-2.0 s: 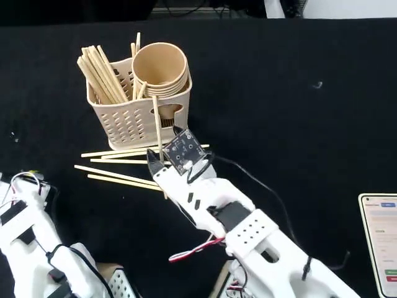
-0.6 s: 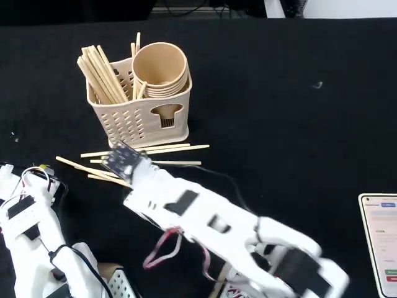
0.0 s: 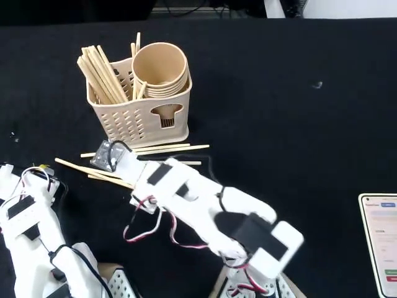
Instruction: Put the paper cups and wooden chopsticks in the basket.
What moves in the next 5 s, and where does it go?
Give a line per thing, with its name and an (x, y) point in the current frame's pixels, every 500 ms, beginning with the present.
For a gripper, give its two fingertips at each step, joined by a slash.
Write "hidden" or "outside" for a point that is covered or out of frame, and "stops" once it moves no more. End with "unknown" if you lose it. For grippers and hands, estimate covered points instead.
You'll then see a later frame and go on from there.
wooden chopstick: (107, 178) (107, 185) (107, 185) (107, 183) (107, 177) (108, 155) (109, 132) (108, 96) (105, 57) (103, 36) (104, 47)
wooden chopstick: (128, 178) (137, 186) (151, 183) (134, 183) (121, 179) (119, 158) (117, 137) (112, 100) (106, 58) (102, 37) (103, 48)
wooden chopstick: (141, 185) (151, 193) (166, 192) (169, 193) (171, 195) (169, 201) (168, 207) stops
right gripper: (131, 188)/(144, 173) (139, 195)/(152, 177) (153, 199)/(165, 180) (141, 193)/(149, 181) (132, 185)/(136, 178) (133, 168)/(138, 163) (134, 152)/(140, 147) (119, 102)/(126, 98) (99, 45)/(108, 41) (87, 19)/(97, 15) (96, 43)/(105, 40)

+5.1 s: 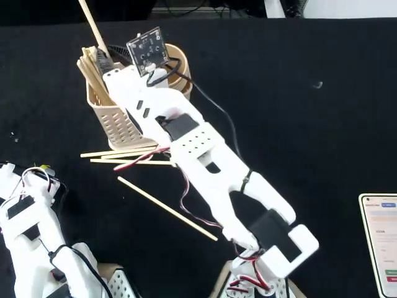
wooden chopstick: (104, 50) (102, 53) (110, 69) (117, 84) stops
wooden chopstick: (104, 50) (100, 56) (111, 71) (122, 86) stops
left gripper: (36, 170)/(48, 167) (36, 170)/(48, 167) (36, 170)/(48, 167) (36, 170)/(48, 167) (36, 170)/(48, 167) (36, 170)/(48, 167) (36, 170)/(48, 167) (37, 167)/(50, 165) (42, 149)/(58, 154) (49, 134)/(67, 144) (64, 130)/(82, 139)
right gripper: (99, 48)/(107, 45) (96, 60)/(105, 55) (109, 81)/(122, 74) (122, 102)/(139, 92) (198, 150)/(213, 138) (206, 155)/(220, 141) (191, 156)/(202, 143) (194, 162)/(201, 153) (207, 163)/(214, 155) (217, 165)/(225, 156) (217, 165)/(225, 156)

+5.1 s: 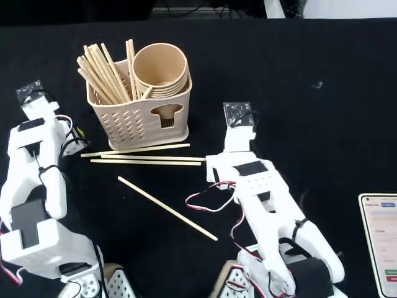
wooden chopstick: (167, 208) (167, 208) (168, 210) (168, 213) (168, 214) (168, 213) (168, 211) (170, 215) stops
wooden chopstick: (135, 150) (137, 154) (139, 158) (140, 162) stops
wooden chopstick: (155, 158) (155, 161) (156, 166) (157, 170) (157, 171) (157, 171) (157, 171) (158, 167) stops
wooden chopstick: (146, 162) (146, 167) (147, 172) (148, 176) (148, 177) stops
left gripper: (67, 129)/(84, 138) (79, 150)/(93, 157) (93, 162)/(104, 174) (106, 172)/(116, 189) (111, 174)/(122, 192) (112, 174)/(124, 191) (112, 174)/(125, 189) (110, 181)/(119, 201) (104, 191)/(112, 212) (84, 177)/(93, 195) (83, 160)/(104, 162)

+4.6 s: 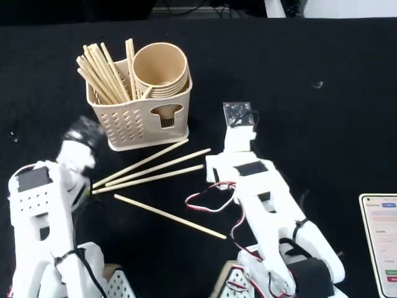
wooden chopstick: (171, 217) (171, 217) (171, 217) (175, 220) (179, 222) (182, 225) stops
wooden chopstick: (140, 163) (140, 163) (140, 163) (142, 171) (144, 178) (146, 184) (146, 184) (146, 184) (142, 187) (135, 188) (128, 182)
wooden chopstick: (158, 167) (158, 167) (158, 167) (159, 170) (159, 174) (160, 176) (160, 176) (160, 176) (158, 179) (155, 179) (154, 177)
wooden chopstick: (148, 179) (148, 179) (148, 179) (150, 184) (152, 188) (154, 192) (155, 191) (153, 189) (148, 191) (143, 194) (141, 195)
left gripper: (79, 174)/(89, 191) (84, 156)/(108, 155) (90, 165)/(110, 169) (101, 175)/(117, 181) (112, 186)/(124, 193) (122, 192)/(131, 202) (126, 185)/(138, 201) (126, 189)/(136, 201) (124, 196)/(131, 207) (115, 200)/(121, 212) (117, 189)/(127, 206)

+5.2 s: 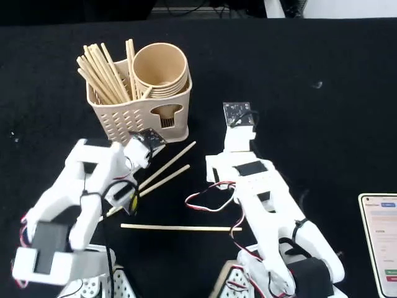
wooden chopstick: (153, 177) (152, 175) (150, 185) (137, 136) (109, 83) (88, 42) (110, 55) (128, 88) stops
wooden chopstick: (141, 194) (135, 186) (131, 196) (127, 145) (106, 89) (90, 45) (112, 57) (131, 88) stops
left gripper: (121, 183)/(135, 202) (127, 188)/(133, 194) (121, 196)/(125, 204) (117, 151)/(123, 154) (100, 92)/(109, 90) (87, 43)/(98, 37) (102, 48)/(113, 44) (101, 68)/(118, 66) (106, 116)/(122, 121) (112, 164)/(126, 177) (116, 180)/(126, 192)
right gripper: (217, 165)/(225, 156) (217, 165)/(225, 156) (217, 165)/(225, 156) (224, 163)/(232, 155) stops

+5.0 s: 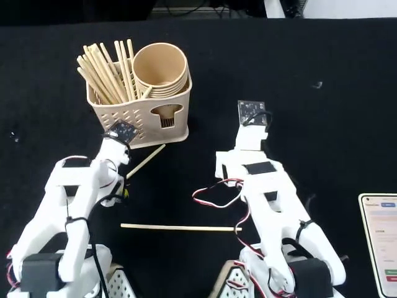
wooden chopstick: (181, 228) (181, 228) (181, 228) (181, 228) (173, 224) (161, 194) (118, 87) (103, 58) (97, 58) (107, 99) (107, 99)
wooden chopstick: (125, 179) (141, 183) (174, 214) (176, 211) (173, 218) (160, 190) (117, 85) (100, 57) (95, 58) (109, 96) (109, 96)
left gripper: (116, 180)/(126, 192) (131, 185)/(136, 191) (166, 212)/(170, 227) (166, 210)/(171, 231) (163, 217)/(167, 228) (157, 189)/(161, 196) (110, 109)/(119, 110) (96, 74)/(107, 72) (85, 59)/(100, 55) (29, 78)/(51, 70) (44, 139)/(64, 134)
right gripper: (227, 162)/(234, 154) (261, 156)/(269, 150) (292, 160)/(301, 156) (285, 158)/(294, 153) (283, 157)/(293, 152) (283, 157)/(293, 152) (281, 157)/(290, 152) (280, 156)/(289, 151) (279, 156)/(288, 151) (270, 154)/(279, 148) (264, 156)/(273, 150)

